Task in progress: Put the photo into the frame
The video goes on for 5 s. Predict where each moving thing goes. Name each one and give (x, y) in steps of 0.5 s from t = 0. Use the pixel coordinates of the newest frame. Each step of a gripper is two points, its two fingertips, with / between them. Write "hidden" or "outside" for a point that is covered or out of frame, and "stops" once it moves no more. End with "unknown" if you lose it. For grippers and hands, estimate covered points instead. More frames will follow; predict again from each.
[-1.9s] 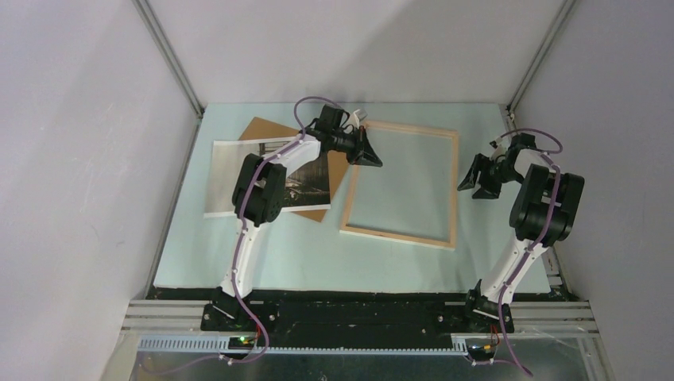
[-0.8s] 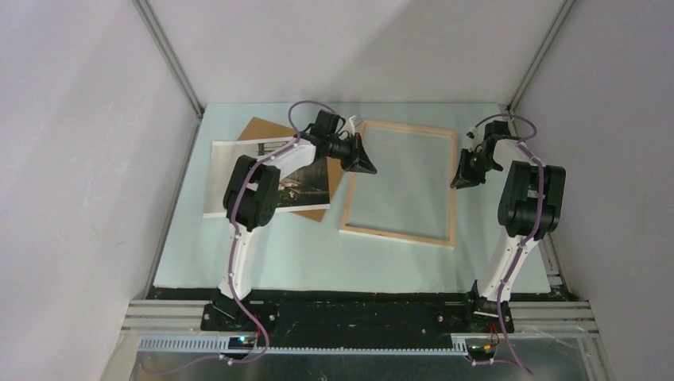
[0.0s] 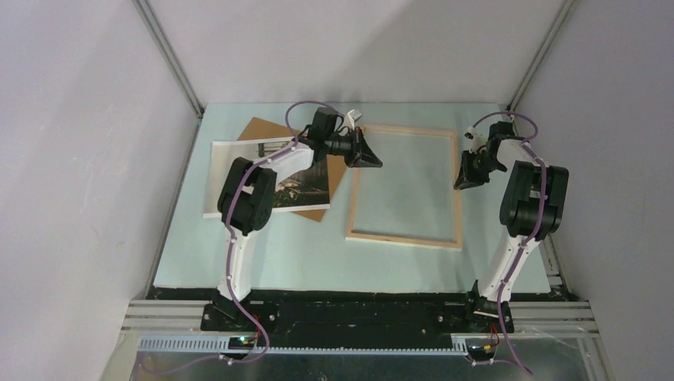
robot's left gripper: (383, 164)/(383, 164) (388, 152)/(388, 152) (390, 154)/(390, 154) (390, 159)/(390, 159) (391, 160)/(391, 160) (391, 163)/(391, 163) (392, 163)/(392, 163) (391, 165)/(391, 165) (390, 169)/(390, 169) (388, 175)/(388, 175) (388, 176)/(388, 176)

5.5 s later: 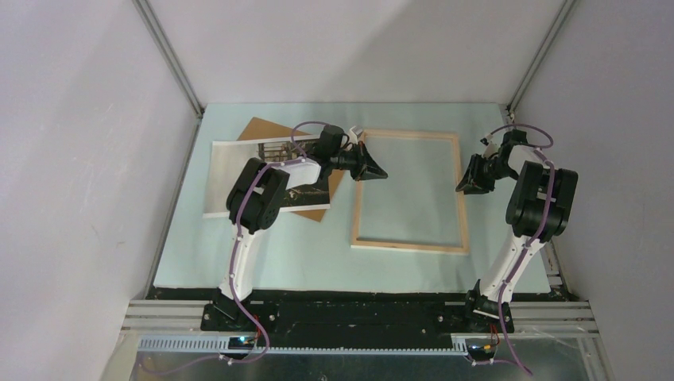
robot's left gripper: (388, 176)/(388, 176) (388, 176)/(388, 176) (388, 176)/(388, 176) (389, 174)/(389, 174) (389, 175)/(389, 175) (385, 181)/(385, 181) (384, 182)/(384, 182) (384, 187)/(387, 185) stops

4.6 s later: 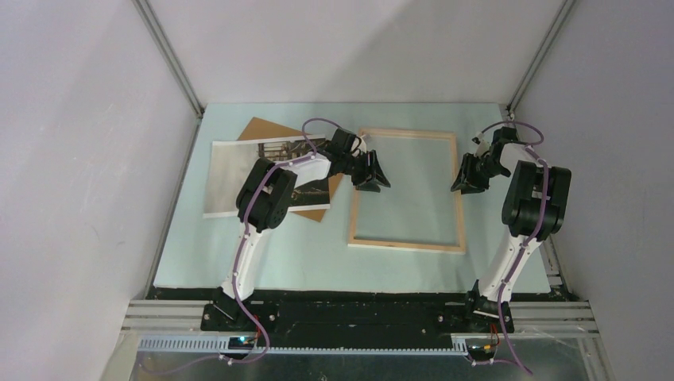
robot's left gripper: (381, 190)/(390, 186) (381, 190)/(390, 186) (381, 191)/(390, 186) (380, 191)/(390, 186) (380, 191)/(390, 186) (379, 192)/(391, 186) (377, 191)/(395, 184) (371, 189)/(390, 183) (363, 185)/(382, 179) (354, 184)/(375, 180) (344, 183)/(366, 181)
robot's right gripper: (452, 189)/(459, 192) (450, 184)/(462, 188) (430, 163)/(443, 164) (399, 174)/(410, 173) (396, 182)/(407, 182) (397, 183)/(408, 183) (399, 183)/(410, 183) stops

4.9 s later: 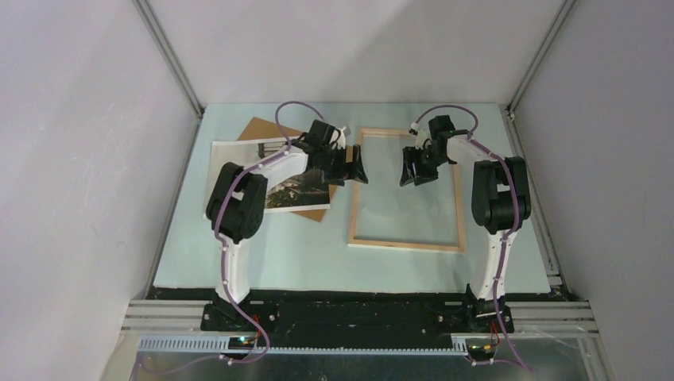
robot's left gripper: (345, 184)/(367, 181) (327, 171)/(350, 178) (312, 178)/(335, 189) (303, 178)/(327, 190) (280, 177)/(305, 185) (255, 177)/(282, 182) (229, 189)/(257, 190) (224, 190)/(252, 189) (198, 194)/(225, 188) (197, 205)/(223, 199) (200, 205)/(224, 198)
robot's right gripper: (402, 184)/(415, 184) (426, 170)/(444, 169) (454, 178)/(470, 179) (455, 185)/(462, 186) (457, 185)/(461, 186) (458, 183)/(473, 186) (460, 162)/(484, 163) (392, 167)/(412, 157) (331, 184)/(348, 173) (321, 194)/(338, 185) (319, 191)/(336, 183)

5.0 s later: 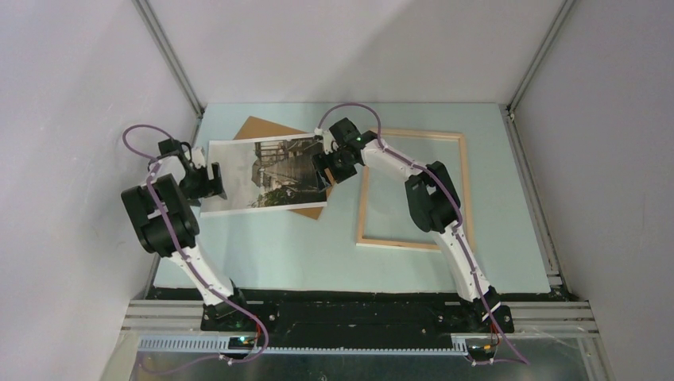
robot's left gripper: (201, 205)/(225, 198) (207, 210)/(230, 201) (196, 207)/(221, 198) (202, 213)/(225, 202) (210, 214)/(230, 201) (215, 213)/(234, 202) (226, 212)/(244, 205) (239, 213)/(256, 208) (228, 214)/(251, 208) (217, 213)/(239, 204) (219, 213)/(239, 205)
robot's right gripper: (319, 191)/(336, 183) (320, 192)/(336, 184) (322, 195)/(338, 188) (319, 194)/(334, 187) (320, 199)/(334, 195) (315, 204)/(327, 203) (324, 208)/(330, 209) (330, 205)/(336, 207) (326, 202)/(337, 204) stops

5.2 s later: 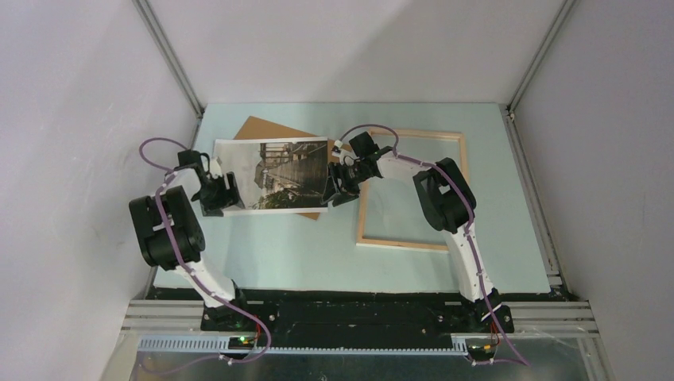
photo print with white border: (269, 176) (269, 175) (267, 175) (266, 175) (266, 174) (266, 173) (263, 171) (278, 167) (304, 153) (321, 143) (340, 137)
robot's left gripper: (224, 214)/(244, 207) (238, 214)/(256, 207) (246, 214)/(263, 208) (248, 215)/(264, 208) (249, 215)/(265, 209) (251, 215)/(267, 209) (252, 215)/(268, 209) (250, 214)/(270, 208) (257, 198)/(279, 197) (283, 167)/(305, 187) (298, 157)/(314, 181)
robot's right gripper: (322, 203)/(333, 205) (320, 203)/(329, 206) (319, 203)/(326, 207) (318, 200)/(323, 204) (318, 198)/(323, 202) (315, 193)/(320, 196) (315, 192)/(315, 192) (328, 185)/(328, 185) (337, 167)/(337, 167) (340, 154)/(340, 154) (355, 141)/(355, 141)

